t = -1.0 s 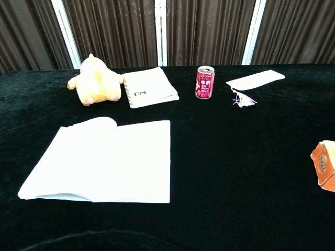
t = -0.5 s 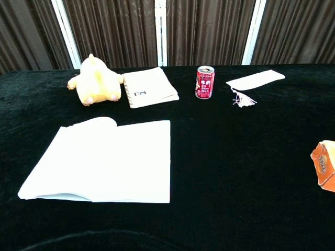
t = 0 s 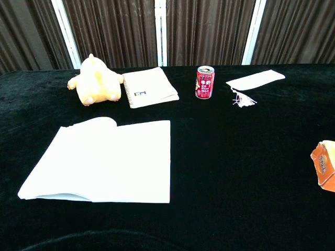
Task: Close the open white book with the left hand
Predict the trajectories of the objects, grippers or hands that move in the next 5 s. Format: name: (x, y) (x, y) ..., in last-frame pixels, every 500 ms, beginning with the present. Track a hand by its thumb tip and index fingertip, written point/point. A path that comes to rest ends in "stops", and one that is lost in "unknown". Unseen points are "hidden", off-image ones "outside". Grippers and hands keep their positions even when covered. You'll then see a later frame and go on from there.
white book: (104, 161) (104, 161) (104, 161) (104, 161) (104, 161) (103, 161) (103, 159) (108, 154) (116, 146) (133, 150) (138, 156)
left hand: outside (18, 210)/(63, 148) (31, 208)/(74, 149) (48, 201)/(85, 149) (48, 199)/(83, 147) (42, 199)/(78, 147) (42, 193)/(75, 144) (49, 178)/(81, 135) (60, 156)/(92, 111) (57, 145)/(89, 90) (15, 147)/(45, 82)

